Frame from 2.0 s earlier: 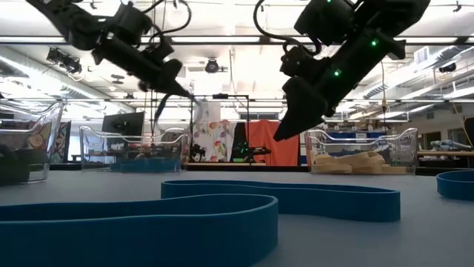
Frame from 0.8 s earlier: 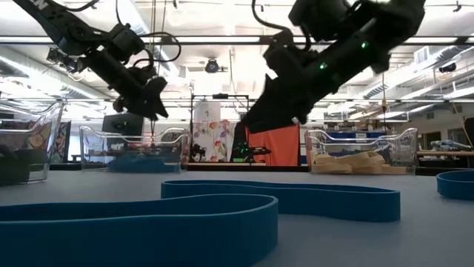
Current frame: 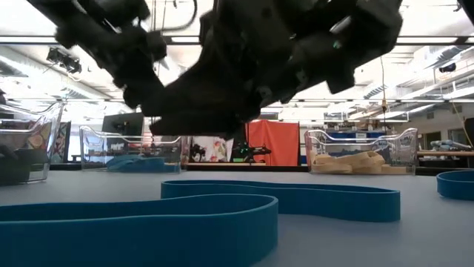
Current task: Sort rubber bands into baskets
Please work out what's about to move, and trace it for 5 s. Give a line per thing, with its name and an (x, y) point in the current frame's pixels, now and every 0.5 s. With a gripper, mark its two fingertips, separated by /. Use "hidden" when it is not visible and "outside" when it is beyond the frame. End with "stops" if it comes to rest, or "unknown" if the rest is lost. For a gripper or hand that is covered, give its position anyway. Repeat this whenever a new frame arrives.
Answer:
blue rubber band: hidden hidden hidden hidden (9, 172) (58, 150) (85, 143) (134, 117) (186, 87) (175, 75) (159, 80)
robot's left gripper: (171, 110)/(171, 103) (93, 87)/(71, 62) outside outside outside (65, 103)/(65, 102) (112, 93)/(112, 93) (136, 95)/(130, 89) (159, 115)/(155, 108) (168, 73)/(168, 73) (158, 73)/(158, 73)
robot's right gripper: (144, 111)/(152, 131) (156, 138)/(166, 147) (161, 146)/(171, 155) (168, 158)/(178, 163) (167, 155)/(177, 162) (135, 84)/(149, 120) (137, 90)/(144, 106) (152, 85)/(153, 86) (185, 35)/(186, 36) (187, 35)/(191, 39) (226, 106)/(238, 118)

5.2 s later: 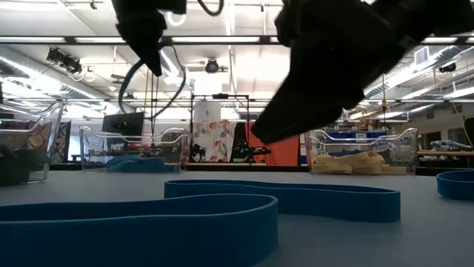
blue rubber band: (153, 82) (151, 91) (149, 100) (149, 123) (139, 160) stops
blue rubber band: (282, 200) (282, 200) (282, 200) (282, 200) (282, 200) (282, 200) (282, 200) (282, 200) (268, 186) (232, 151) (233, 147)
robot's left gripper: (159, 76)/(159, 76) (151, 88)/(151, 88) (150, 95)/(150, 95) (140, 95)/(144, 98) (148, 94)/(155, 98) (184, 84)/(187, 84) (214, 64)/(214, 53) (217, 60)/(216, 43) (222, 84)/(221, 68) (244, 108)/(238, 93) (241, 110)/(235, 96)
robot's right gripper: (253, 133)/(262, 141) (264, 132)/(270, 143) (273, 129)/(277, 142) (276, 130)/(279, 145) (297, 136)/(290, 151) (313, 157)/(307, 163) (339, 181)/(332, 186) (338, 209)/(330, 212) (302, 191)/(302, 191) (247, 111)/(248, 112) (251, 108)/(252, 108)

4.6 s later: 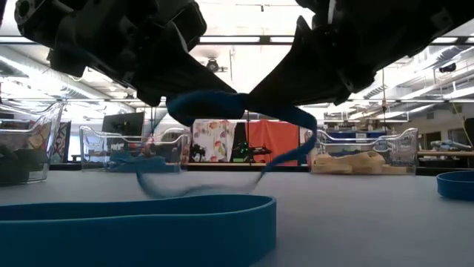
blue rubber band: (225, 144) (235, 148) (245, 151) (253, 153) (257, 146) (252, 141) (220, 126) (184, 117) (160, 130) (149, 152) (147, 163)
robot's left gripper: (242, 113)/(235, 98) (241, 109)/(235, 95) (243, 98)/(242, 94) (244, 107)/(243, 97) (244, 116)/(246, 104) (246, 102)/(246, 99) (232, 96)/(233, 96) (193, 93)/(194, 93) (168, 109)/(169, 109) (149, 120)/(158, 122) (159, 109)/(168, 108)
robot's right gripper: (247, 108)/(247, 108) (252, 108)/(252, 109) (251, 108)/(252, 108) (249, 108)/(250, 108) (251, 107)/(251, 107) (251, 107)/(251, 107) (283, 149)/(289, 146) (286, 152)/(293, 149) (287, 154)/(294, 151) (295, 163)/(301, 159) (280, 159)/(284, 159)

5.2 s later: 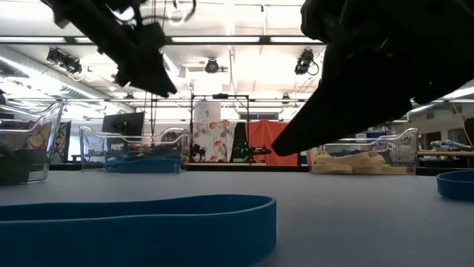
blue rubber band: (132, 233) (132, 233) (132, 233) (132, 233) (132, 233) (130, 220) (117, 160) (176, 92) (181, 82) (163, 108) (146, 131)
robot's left gripper: (168, 97)/(176, 94) (171, 66)/(166, 47) (134, 64)/(81, 16) (134, 131)/(50, 96) (97, 208)/outside (23, 246)/outside (51, 101)/(46, 99) (183, 51)/(183, 50) (178, 65)/(178, 65) (163, 92)/(164, 92) (148, 110)/(150, 110)
robot's right gripper: (275, 154)/(280, 155) (254, 88)/(246, 107) (302, 47)/(280, 92) (269, 83)/(265, 109) (272, 90)/(267, 115) (271, 93)/(267, 117) (271, 93)/(267, 117) (271, 93)/(267, 117) (286, 93)/(282, 121) (321, 93)/(315, 123) (339, 109)/(333, 135)

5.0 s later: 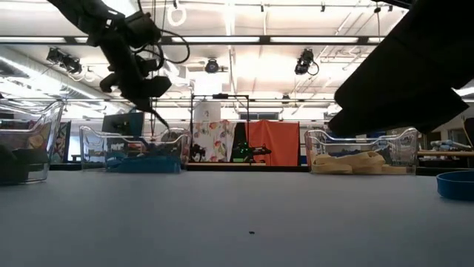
blue rubber band: (146, 131) (143, 157) (142, 162) stops
blue rubber band: hidden hidden hidden hidden hidden hidden hidden hidden (267, 123) (246, 120) (226, 117)
robot's left gripper: (148, 110)/(150, 110) (138, 118)/(146, 119) (195, 89)/(199, 81) (214, 45)/(214, 31) (246, 43)/(243, 24) (253, 59)/(251, 41) (251, 66)/(252, 51) (253, 72)/(259, 62) (253, 77)/(260, 69) (247, 88)/(255, 83) (241, 94)/(241, 94)
robot's right gripper: (339, 109)/(333, 135) (347, 103)/(340, 133) (419, 182)/(396, 195) (425, 156)/(422, 165) outside outside/(467, 178) (432, 188)/(431, 187) (299, 113)/(299, 113) (263, 90)/(263, 90) (259, 81)/(259, 81) (255, 82)/(256, 79)

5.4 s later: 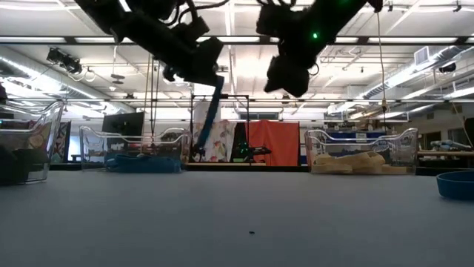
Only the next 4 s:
blue rubber band: (210, 115) (173, 139) (144, 159) stops
blue rubber band: (461, 185) (461, 185) (461, 185) (461, 185) (461, 185) (461, 185) (458, 183) (442, 174) (380, 145)
robot's left gripper: (222, 86)/(222, 85) (176, 100)/(176, 100) (137, 124)/(138, 124) (127, 128)/(135, 132) (171, 112)/(181, 110) (228, 79)/(232, 71) (249, 104)/(252, 98) (281, 96)/(285, 84) (317, 94)/(328, 80)
robot's right gripper: (265, 91)/(269, 82) (297, 144)/(300, 134) (327, 156)/(326, 145) (404, 156)/(391, 145) outside/(453, 98) outside outside (455, 157)/(452, 155) (356, 113)/(356, 113)

